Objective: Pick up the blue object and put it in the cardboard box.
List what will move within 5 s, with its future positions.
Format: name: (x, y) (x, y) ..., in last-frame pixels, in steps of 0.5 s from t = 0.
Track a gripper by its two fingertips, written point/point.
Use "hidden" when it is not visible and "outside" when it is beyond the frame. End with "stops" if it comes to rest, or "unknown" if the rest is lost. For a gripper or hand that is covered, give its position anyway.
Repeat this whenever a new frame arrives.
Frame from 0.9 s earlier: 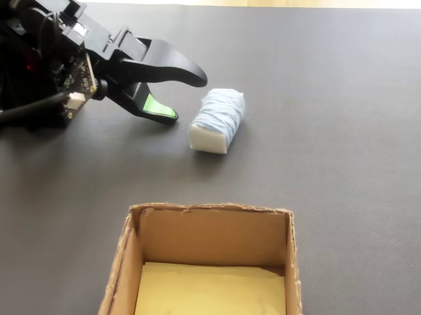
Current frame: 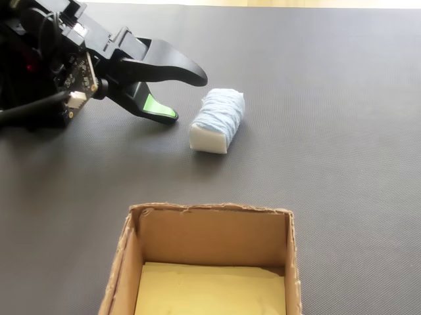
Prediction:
blue yarn-wrapped block: (218, 121) (218, 121) (218, 121) (218, 121) (218, 121) (215, 122) (211, 117) (213, 98) (214, 70) (227, 86) (189, 201)
black robot gripper: (176, 118)/(205, 81) (176, 118)/(205, 81) (178, 118)/(207, 83) (180, 101)/(217, 73) (177, 110)/(225, 97) (187, 123)/(237, 116) (187, 122)/(238, 117) (186, 110)/(235, 93) (184, 89)/(234, 59) (191, 105)/(243, 81) (164, 194)/(197, 210)

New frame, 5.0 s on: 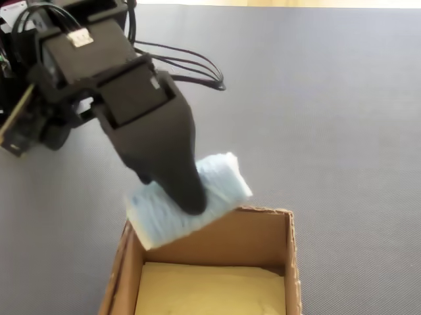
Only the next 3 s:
blue yarn-wrapped block: (189, 201) (224, 314) stops
black robot gripper: (164, 194)/(197, 210) (161, 197)/(193, 220) (177, 156)/(208, 155) (193, 116)/(222, 91) (183, 112)/(214, 79) (177, 117)/(205, 83) (177, 117)/(205, 84)

